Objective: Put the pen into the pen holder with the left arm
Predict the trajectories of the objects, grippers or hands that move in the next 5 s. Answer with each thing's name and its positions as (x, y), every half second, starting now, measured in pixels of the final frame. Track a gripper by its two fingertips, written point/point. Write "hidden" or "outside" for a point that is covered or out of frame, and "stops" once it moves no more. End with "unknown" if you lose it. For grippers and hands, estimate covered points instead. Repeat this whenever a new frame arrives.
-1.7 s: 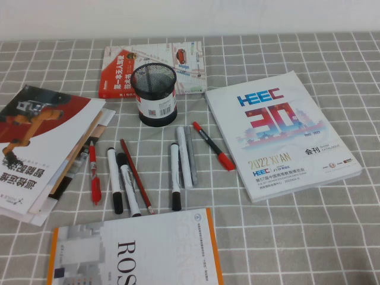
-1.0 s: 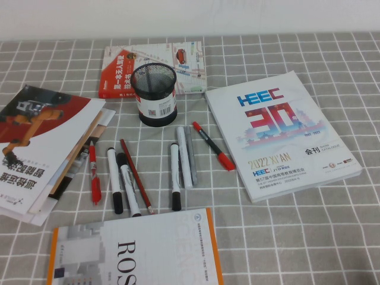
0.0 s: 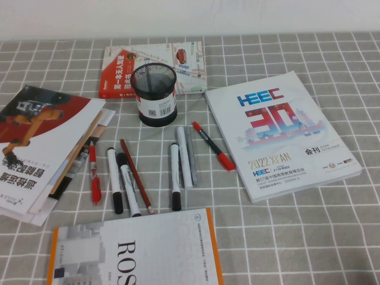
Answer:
red retractable pen: (94, 173) (94, 173) (94, 173) (94, 173) (94, 173) (94, 173) (94, 173) (95, 172) (91, 101) (116, 52) (138, 55)
robot's left gripper: outside outside (4, 195)/(4, 195) (62, 167)/(62, 167) (108, 152)/(108, 152) (79, 167)/(97, 166) (85, 177)/(102, 176) (88, 177)/(92, 177) (86, 103)/(90, 104) (113, 25)/(118, 25) (139, 61)/(143, 63)

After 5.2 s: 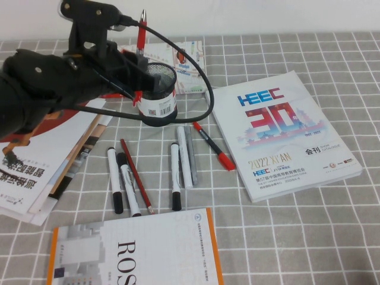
red retractable pen: (140, 58) (135, 56) (139, 42) (145, 51) (154, 63) (164, 76) (166, 78) stops
robot's left gripper: (138, 61)/(142, 62) (135, 68)/(139, 69) (143, 38)/(147, 39) (144, 50)/(148, 50) (147, 70)/(152, 71) (138, 61)/(153, 63) (106, 8)/(107, 8) (26, 113)/(26, 113) (12, 188)/(12, 188) outside outside

